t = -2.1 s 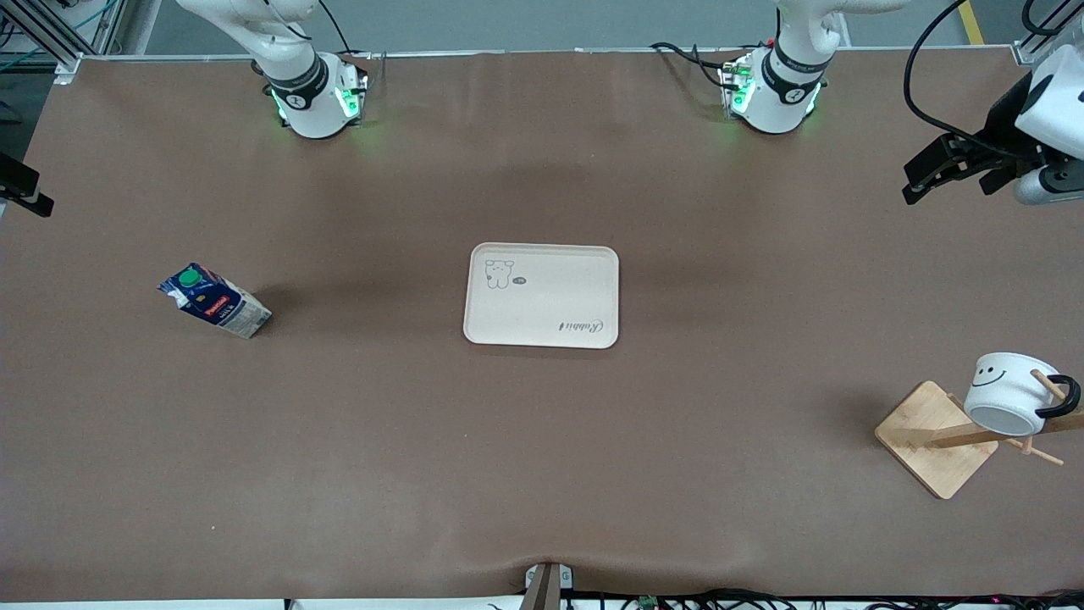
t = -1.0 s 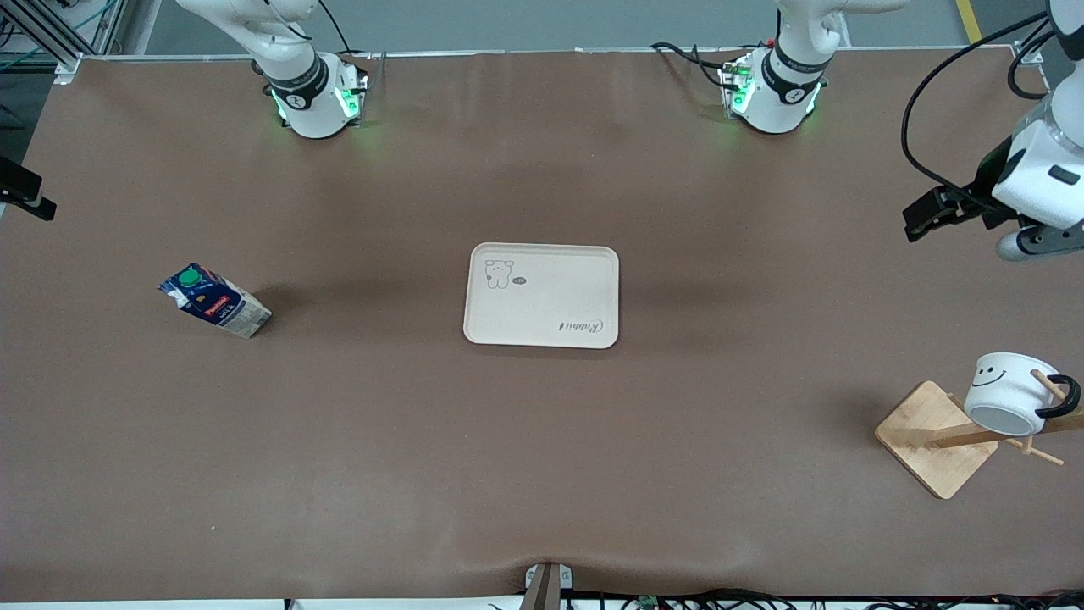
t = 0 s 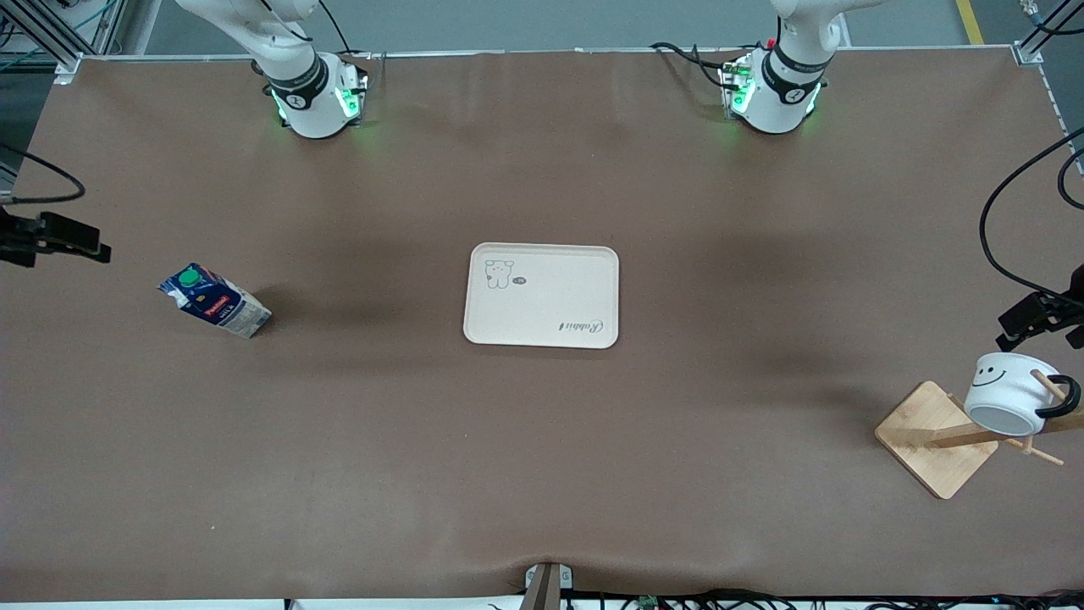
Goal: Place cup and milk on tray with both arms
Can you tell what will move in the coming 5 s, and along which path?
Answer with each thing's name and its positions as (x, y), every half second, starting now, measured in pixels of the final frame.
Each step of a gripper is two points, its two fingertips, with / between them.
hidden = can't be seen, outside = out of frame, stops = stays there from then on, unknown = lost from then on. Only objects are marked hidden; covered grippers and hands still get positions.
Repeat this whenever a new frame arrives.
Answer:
robot's left gripper: (1003, 347)/(1067, 343) (1002, 356)/(1057, 362) (997, 361)/(1050, 369) (990, 363)/(1042, 371) (994, 359)/(1048, 368) (995, 338)/(1044, 348) (984, 342)/(1030, 351) (991, 358)/(1037, 368) (988, 364)/(1029, 373) (996, 381)/(1033, 388) (993, 385)/(1016, 389)
robot's right gripper: (35, 259)/(106, 255) (64, 276)/(127, 274) (72, 287)/(128, 289) (72, 291)/(125, 296) (117, 289)/(160, 300) (135, 268)/(175, 290) (160, 288)/(196, 309) (164, 282)/(198, 305) (175, 276)/(206, 303) (181, 278)/(211, 305) (183, 276)/(207, 296)

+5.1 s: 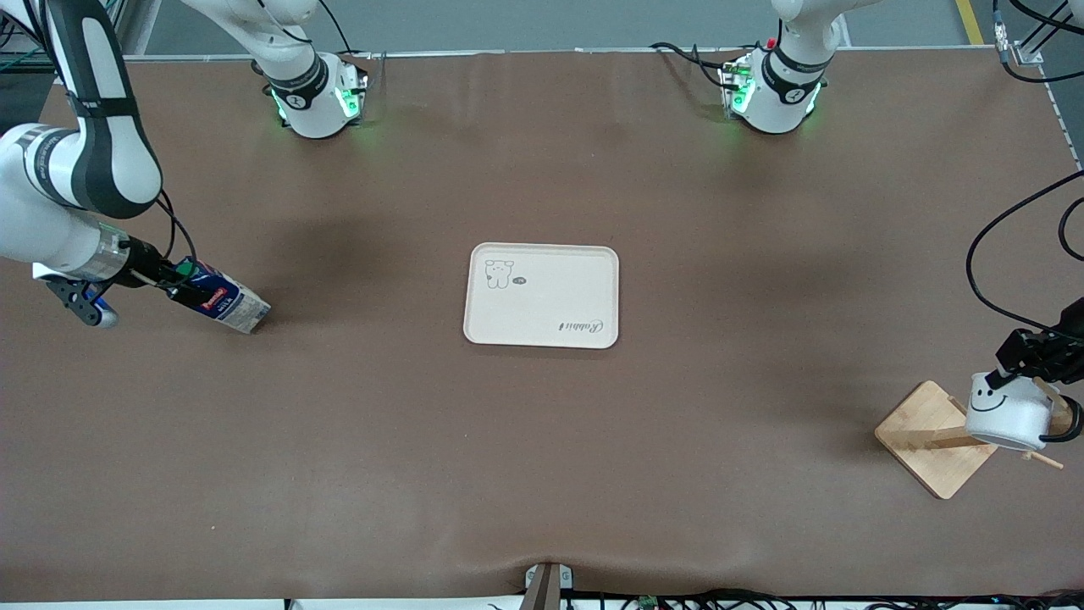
blue milk carton: (217, 297) (214, 297) (196, 301) (176, 294) (184, 290) (211, 283) (233, 279) (250, 276) (304, 270) (381, 264) (442, 263)
white smiley mug: (1018, 412) (1018, 412) (1019, 413) (999, 399) (952, 388) (883, 375) (792, 357) (695, 339) (636, 326) (601, 315) (578, 310)
robot's left gripper: (992, 385)/(1013, 389) (985, 386)/(991, 387) (983, 387)/(988, 388) (964, 370)/(969, 371) (922, 364)/(926, 364) (849, 356)/(853, 355) (749, 337)/(753, 335) (661, 325)/(665, 323) (597, 322)/(600, 318) (566, 322)/(567, 318) (570, 335)/(571, 331)
robot's right gripper: (183, 276)/(207, 296) (184, 277)/(205, 295) (160, 282)/(183, 299) (129, 273)/(156, 291) (135, 271)/(163, 288) (167, 274)/(197, 287) (196, 269)/(229, 279) (200, 268)/(233, 277) (249, 260)/(285, 268) (327, 252)/(362, 262) (424, 252)/(457, 260)

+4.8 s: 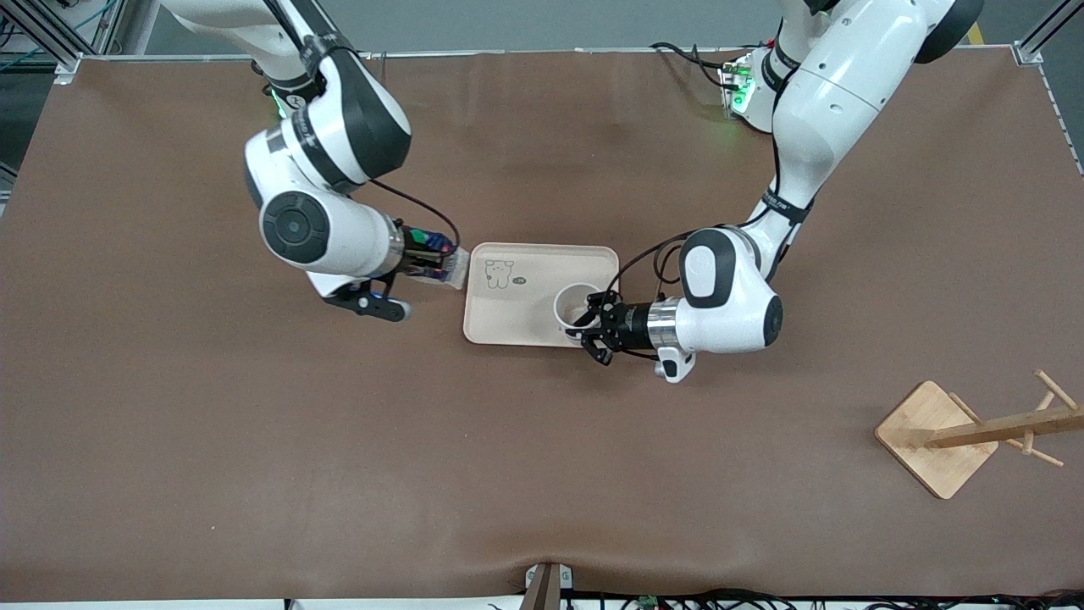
blue milk carton: (430, 259) (463, 269) (484, 273) (495, 273) (501, 265) (498, 267) stops
robot's left gripper: (568, 331)/(569, 327) (569, 337)/(569, 332) (573, 333)/(574, 328) (577, 355)/(580, 323) (620, 394)/(623, 345) (694, 426)/(700, 377) (759, 425)/(786, 385) (824, 378)/(871, 346) (921, 332)/(984, 312) (942, 281)/(1014, 264) (914, 230)/(986, 222)
robot's right gripper: (406, 250)/(439, 258) (431, 258)/(464, 266) (455, 266)/(487, 273) (470, 267)/(501, 272) (463, 263)/(508, 272) (464, 267)/(510, 279) (421, 306)/(470, 323) (258, 287)/(309, 314) (28, 257)/(95, 257) (29, 227)/(99, 221) (19, 213)/(94, 205)

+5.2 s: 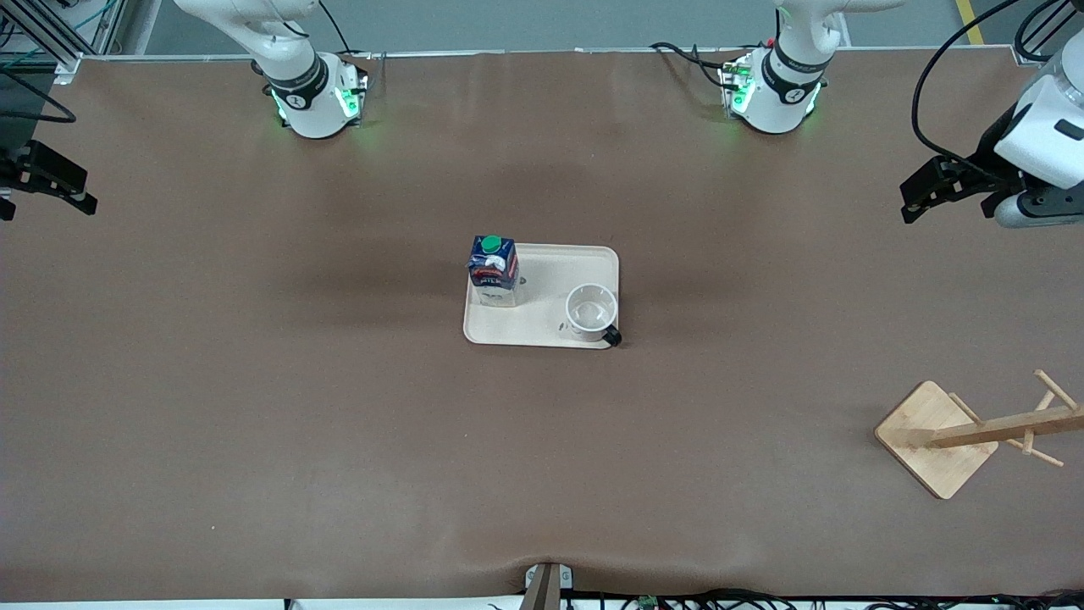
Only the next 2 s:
robot's left gripper: (907, 217)/(980, 212) (894, 213)/(967, 211) (883, 196)/(957, 196) stops

